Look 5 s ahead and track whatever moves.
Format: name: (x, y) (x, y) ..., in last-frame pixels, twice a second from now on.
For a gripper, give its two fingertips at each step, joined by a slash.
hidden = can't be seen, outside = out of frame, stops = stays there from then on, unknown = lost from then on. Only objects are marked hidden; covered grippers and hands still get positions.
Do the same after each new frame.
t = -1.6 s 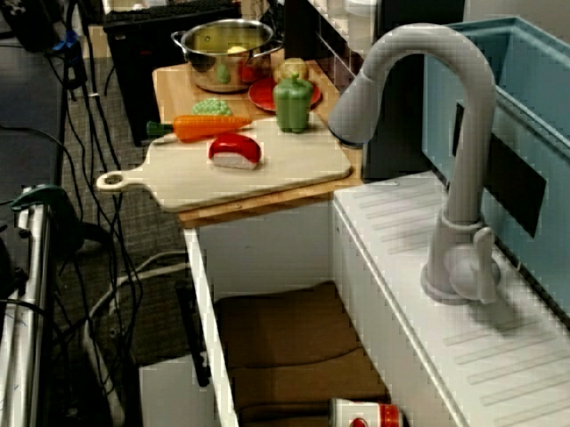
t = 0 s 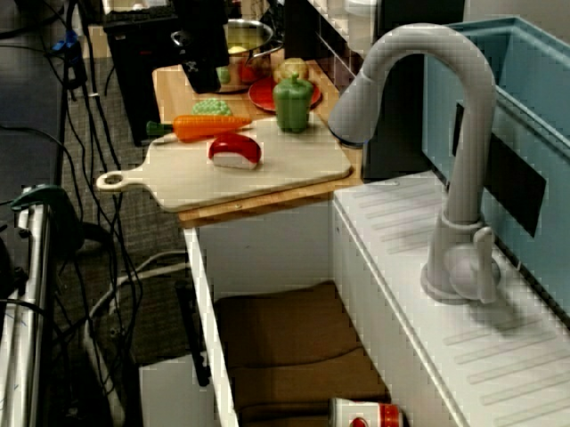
black robot gripper: (206, 92)/(218, 65) (206, 114)/(219, 86) (206, 137)/(219, 106) (210, 148)/(222, 117) (217, 152)/(228, 120) (221, 154)/(230, 122) (222, 156)/(231, 124) (223, 158)/(232, 126) (227, 160)/(234, 130) (230, 163)/(236, 133) (233, 165)/(239, 137)

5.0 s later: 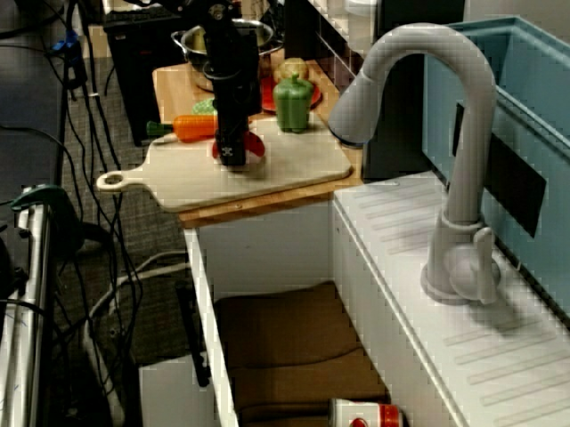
red and white toy sushi: (239, 148) (235, 116) (231, 84) (233, 69) (249, 82) (268, 79) (275, 83) (277, 95) stops
black robot gripper: (233, 165)/(239, 137) (231, 130)/(237, 104) (229, 95)/(235, 71) (232, 81)/(237, 59) (250, 94)/(254, 70) (270, 91)/(272, 68) (275, 94)/(277, 71) (270, 100)/(274, 75) (269, 85)/(271, 61) (251, 82)/(253, 58) (231, 87)/(236, 62)

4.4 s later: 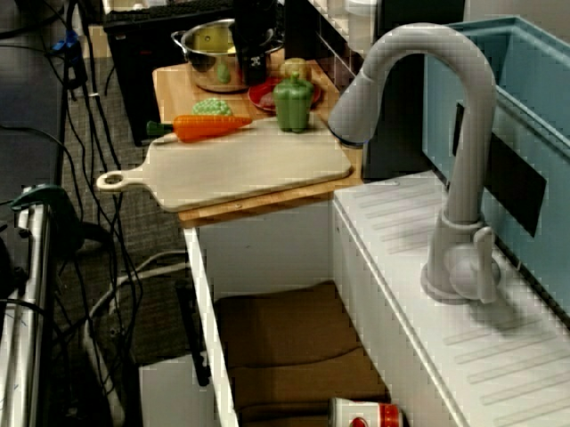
orange toy carrot: (201, 127) (201, 127) (201, 127) (201, 127) (201, 127) (201, 127) (201, 127) (201, 127) (199, 127) (196, 127) (195, 102)
black robot gripper: (255, 84)/(257, 60) (235, 86)/(239, 61) (216, 93)/(223, 68) (207, 103)/(215, 76) (203, 117)/(213, 87) (206, 120)/(215, 91) (206, 128)/(215, 98) (207, 136)/(216, 106) (206, 138)/(214, 111) (205, 138)/(212, 115) (205, 113)/(210, 90)

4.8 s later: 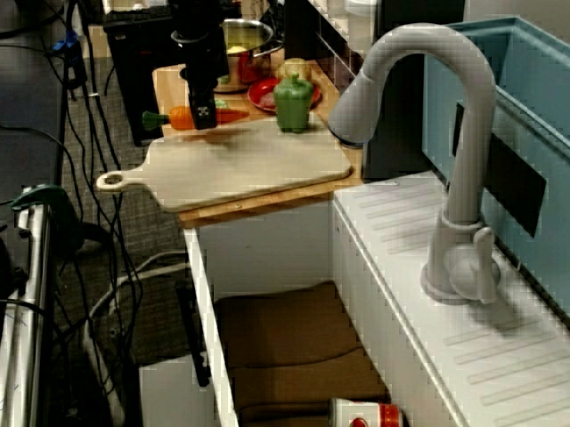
orange toy carrot: (196, 117) (194, 79) (191, 45) (196, 36) (201, 26) (209, 38) (214, 47) stops
black robot gripper: (205, 129)/(211, 106) (204, 88)/(210, 67) (202, 53)/(208, 34) (208, 42)/(213, 24) (213, 31)/(218, 14) (222, 32)/(227, 14) (226, 28)/(232, 10) (226, 45)/(232, 23) (230, 58)/(235, 35) (235, 62)/(240, 39) (243, 72)/(247, 48)

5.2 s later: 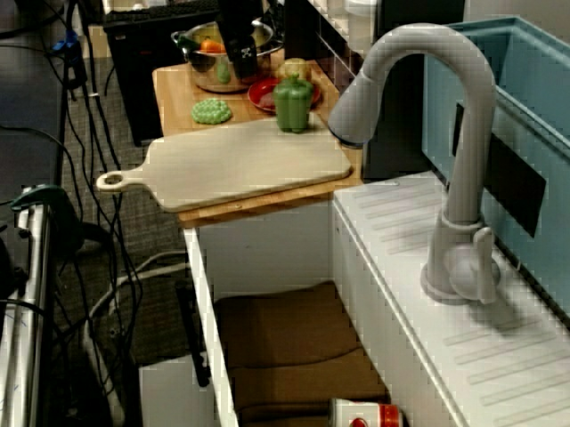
black robot gripper: (247, 76)/(250, 52) (259, 75)/(261, 52) (274, 78)/(275, 55) (280, 76)/(281, 53) (279, 80)/(281, 58) (277, 90)/(279, 67) (275, 93)/(278, 69) (272, 95)/(275, 71) (262, 96)/(267, 73) (252, 89)/(258, 66) (250, 79)/(256, 56)

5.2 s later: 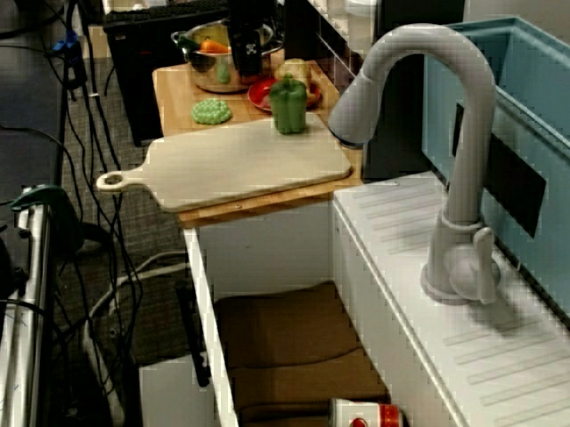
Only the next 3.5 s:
black robot gripper: (249, 76)/(256, 52) (259, 83)/(264, 59) (266, 90)/(270, 66) (273, 87)/(276, 63) (281, 81)/(283, 58) (289, 89)/(292, 66) (289, 93)/(293, 71) (289, 97)/(293, 76)

